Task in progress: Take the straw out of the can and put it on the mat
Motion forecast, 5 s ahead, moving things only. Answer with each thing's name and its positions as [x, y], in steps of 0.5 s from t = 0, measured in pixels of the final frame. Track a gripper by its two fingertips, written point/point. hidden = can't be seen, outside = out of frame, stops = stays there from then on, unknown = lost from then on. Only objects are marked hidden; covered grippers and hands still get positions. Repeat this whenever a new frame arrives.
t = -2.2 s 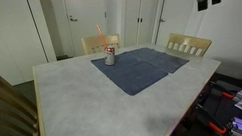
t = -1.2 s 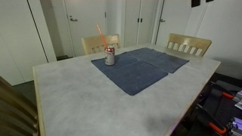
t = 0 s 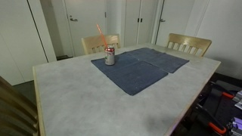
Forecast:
gripper: outside outside/[142, 0] outside outside [126, 1]/outside [123, 10]/[114, 10] [115, 15]/[107, 17] [110, 20]/[102, 22] [105, 23]/[96, 25] [103, 27]/[95, 28] [100, 29]/[96, 30]

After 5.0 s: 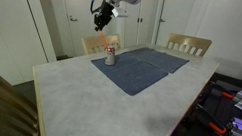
orange straw: [104, 40] [106, 40] [106, 40] [104, 40] [102, 39] [104, 37] [107, 34] [107, 32] [109, 30] [118, 28] [129, 30]
gripper: [100, 29]/[96, 30] [98, 29]/[98, 29] [99, 29]/[98, 29] [96, 27]/[95, 27] [95, 26]/[94, 26] [100, 24]/[99, 24] [104, 19]/[103, 19] [104, 16]/[102, 15] [103, 15]/[102, 14] [108, 12]/[107, 12] [120, 18]/[119, 17]

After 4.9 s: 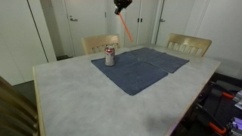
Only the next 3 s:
orange straw: [126, 27] [139, 38] [139, 48] [137, 55] [136, 59] [135, 62] [133, 66]
gripper: [117, 14]/[116, 13] [129, 30]/[128, 30] [127, 39]/[126, 39] [126, 47]/[125, 47] [126, 53]/[125, 53] [126, 56]/[125, 56] [127, 52]/[123, 52]

